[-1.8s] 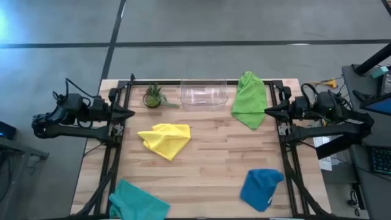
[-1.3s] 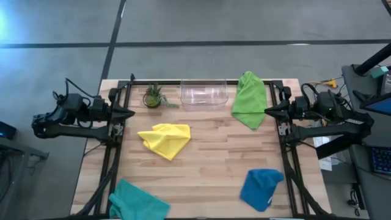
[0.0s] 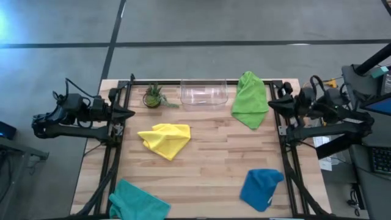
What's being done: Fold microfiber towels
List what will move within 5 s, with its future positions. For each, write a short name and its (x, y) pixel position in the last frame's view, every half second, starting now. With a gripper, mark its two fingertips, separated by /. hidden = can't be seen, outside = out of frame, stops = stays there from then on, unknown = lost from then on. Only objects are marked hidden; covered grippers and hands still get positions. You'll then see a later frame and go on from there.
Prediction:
robot's left gripper: (143, 116)/(143, 116) (143, 116)/(143, 116) (143, 116)/(143, 116) (143, 116)/(143, 116) (143, 116)/(143, 116) (143, 116)/(143, 116) (143, 116)/(143, 116) (144, 112)/(144, 112) (140, 105)/(140, 105) (151, 128)/(151, 128) (148, 127)/(148, 127)
robot's right gripper: (267, 103)/(267, 103) (248, 92)/(248, 92) (230, 86)/(229, 85) (222, 104)/(222, 103) (200, 122)/(200, 122) (189, 129)/(189, 128) (189, 130)/(189, 130) (179, 138)/(180, 136) (176, 139)/(178, 132) (177, 137)/(179, 131) (183, 135)/(184, 130)

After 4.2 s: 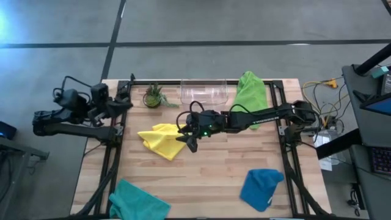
robot's left gripper: (146, 110)/(146, 110) (150, 131)/(150, 131) (145, 124)/(145, 124) (154, 139)/(154, 139) (152, 139)/(152, 139) (148, 143)/(148, 143) stops
robot's right gripper: (176, 138)/(178, 131) (181, 138)/(182, 133) (187, 129)/(188, 124) (191, 131)/(192, 127) (187, 133)/(188, 129) (171, 136)/(172, 132) (165, 137)/(166, 133) (163, 133)/(164, 130) (167, 136)/(167, 134) (166, 137)/(167, 134) (169, 140)/(170, 134)

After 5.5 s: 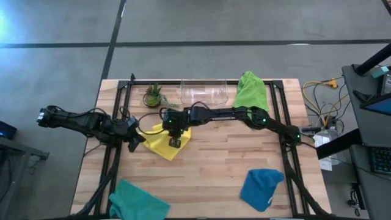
yellow microfiber towel: (167, 139) (180, 130) (192, 124) (194, 132) (196, 141) (199, 146) (201, 146) (203, 146) (203, 146) (203, 147) (202, 150)
robot's left gripper: (146, 141)/(146, 141) (152, 139)/(152, 139) (167, 130)/(167, 130) (171, 130)/(171, 130) (162, 126)/(162, 126) (164, 129)/(164, 129) (170, 133)/(170, 133) stops
robot's right gripper: (169, 134)/(169, 134) (177, 113)/(177, 113) (190, 107)/(190, 107) (205, 136)/(205, 136) (197, 147)/(197, 147) (211, 143)/(211, 143) (201, 143)/(203, 140) (205, 141)/(207, 133) (216, 165)/(216, 157) (208, 170)/(208, 162) (205, 170)/(205, 167)

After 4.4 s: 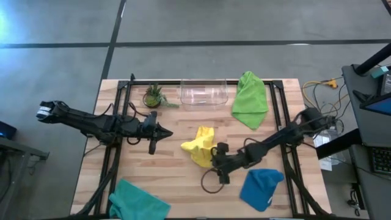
yellow microfiber towel: (203, 147) (202, 150) (201, 153) (198, 152) (194, 148) (199, 152) (199, 151) (198, 150) (197, 147) (198, 142) (190, 149)
robot's left gripper: (173, 134)/(173, 134) (173, 133)/(173, 133) (173, 134)/(173, 134) (173, 136)/(173, 136) (189, 132)/(189, 134) (202, 134)/(200, 142) (197, 142)/(194, 147) (191, 144)/(190, 146) (184, 143)/(183, 143) (173, 126)/(173, 126) (163, 143)/(163, 143)
robot's right gripper: (210, 170)/(210, 162) (203, 172)/(203, 167) (205, 167)/(205, 167) (200, 139)/(200, 139) (203, 137)/(203, 137) (202, 139)/(202, 139) (202, 138)/(202, 138) (203, 137)/(203, 136) (205, 134)/(205, 134) (220, 121)/(220, 121) (222, 143)/(222, 143)

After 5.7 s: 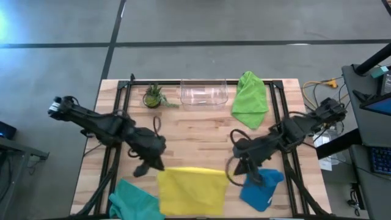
yellow microfiber towel: (192, 190) (194, 173) (194, 163) (194, 159) stops
robot's left gripper: (165, 168)/(165, 168) (179, 143)/(179, 143) (178, 130)/(178, 130) (180, 118)/(181, 122) (168, 108)/(169, 111) (149, 105)/(149, 106) (147, 105)/(146, 106) (165, 136)/(164, 138) (162, 169)/(162, 170) (162, 175)/(161, 178) (163, 177)/(160, 182)
robot's right gripper: (234, 173)/(234, 173) (224, 144)/(224, 143) (225, 130)/(225, 130) (221, 127)/(222, 125) (224, 116)/(225, 113) (247, 106)/(246, 104) (247, 111)/(246, 109) (240, 123)/(239, 121) (246, 129)/(245, 127) (239, 138)/(238, 136) (237, 140)/(236, 138)

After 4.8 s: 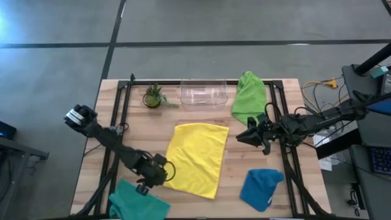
yellow microfiber towel: (194, 159) (194, 159) (194, 160) (194, 160) (194, 160) (194, 160) (195, 155) (197, 139) (200, 120) (202, 110) (204, 136)
robot's left gripper: (160, 179)/(157, 184) (162, 181)/(159, 186) (161, 185)/(161, 185) (162, 186)/(162, 186) (164, 183)/(164, 183) (165, 183)/(165, 183) (167, 173)/(167, 173) (159, 140)/(159, 140) (164, 99)/(164, 99) (172, 120)/(172, 120) (175, 159)/(175, 159)
robot's right gripper: (237, 139)/(236, 137) (237, 140)/(236, 139) (235, 149)/(234, 147) (225, 188)/(225, 185) (216, 206)/(213, 198) (214, 200)/(212, 195) (217, 178)/(217, 178) (231, 145)/(231, 145) (236, 96)/(236, 96) (231, 117)/(231, 117) (232, 158)/(232, 158)

